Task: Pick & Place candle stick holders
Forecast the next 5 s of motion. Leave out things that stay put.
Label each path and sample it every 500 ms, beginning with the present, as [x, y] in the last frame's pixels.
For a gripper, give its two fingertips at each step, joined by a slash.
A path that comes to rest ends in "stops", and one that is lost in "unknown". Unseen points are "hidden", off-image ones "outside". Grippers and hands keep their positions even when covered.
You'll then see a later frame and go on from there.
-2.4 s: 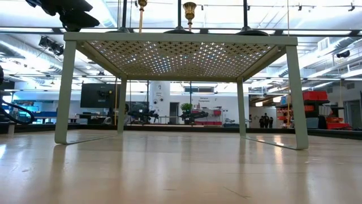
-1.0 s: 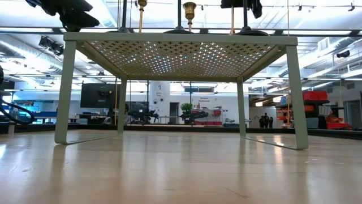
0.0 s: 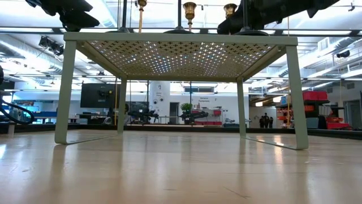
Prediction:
robot's left gripper: [97, 24]/[91, 12] [97, 24]/[91, 12] [97, 25]/[91, 12] [97, 25]/[91, 12] [97, 25]/[91, 12] [97, 25]/[91, 12] [97, 25]/[91, 12] [97, 25]/[91, 12] [102, 23]/[95, 11] [107, 32]/[100, 24] [86, 32]/[77, 23]
robot's right gripper: [217, 30]/[217, 31] [217, 30]/[217, 31] [217, 30]/[217, 31] [217, 31]/[217, 33] [216, 29]/[217, 33] [217, 30]/[218, 38] [219, 29]/[220, 38] [248, 5]/[245, 17] outside/[261, 13] [290, 5]/[280, 18] [301, 12]/[292, 23]

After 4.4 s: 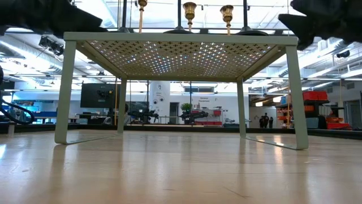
robot's left gripper: [108, 32]/[102, 24] [89, 32]/[81, 23] [94, 52]/[89, 46] [96, 49]/[89, 43] [98, 54]/[95, 46] [98, 53]/[95, 45] [98, 53]/[95, 46] [98, 56]/[95, 49] stops
robot's right gripper: [289, 3]/[279, 16] [292, 18]/[287, 29] outside/[307, 11] [305, 18]/[296, 26] [299, 33]/[292, 41] [297, 35]/[291, 43] [278, 59]/[281, 62] [276, 67]/[281, 68] stops

